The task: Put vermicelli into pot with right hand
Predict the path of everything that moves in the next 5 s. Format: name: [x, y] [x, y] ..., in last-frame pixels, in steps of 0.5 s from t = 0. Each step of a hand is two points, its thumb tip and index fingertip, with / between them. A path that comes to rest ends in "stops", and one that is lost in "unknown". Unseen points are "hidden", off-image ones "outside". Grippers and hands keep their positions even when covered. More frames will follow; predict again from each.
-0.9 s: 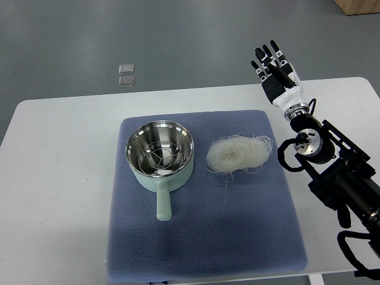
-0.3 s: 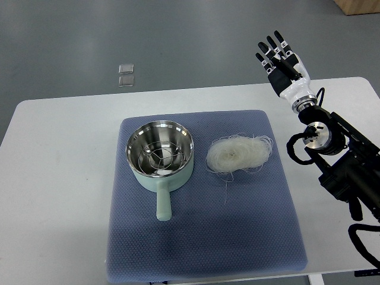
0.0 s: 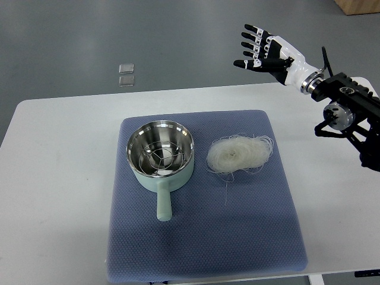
white vermicelli bundle: [239, 154] [239, 154] [239, 154] [239, 154] [240, 148] [243, 133] [232, 87] [156, 97] [165, 125] [162, 148] [162, 147]
right robot hand: [235, 63]/[246, 26] [270, 108]/[235, 77] [255, 132]/[222, 103] [249, 155]/[219, 125] [245, 161]/[222, 132] [245, 144]/[234, 117] [234, 100]/[220, 67] [159, 109]/[143, 77] [168, 136]/[154, 108] [168, 147]/[147, 128] [199, 102]/[190, 82]

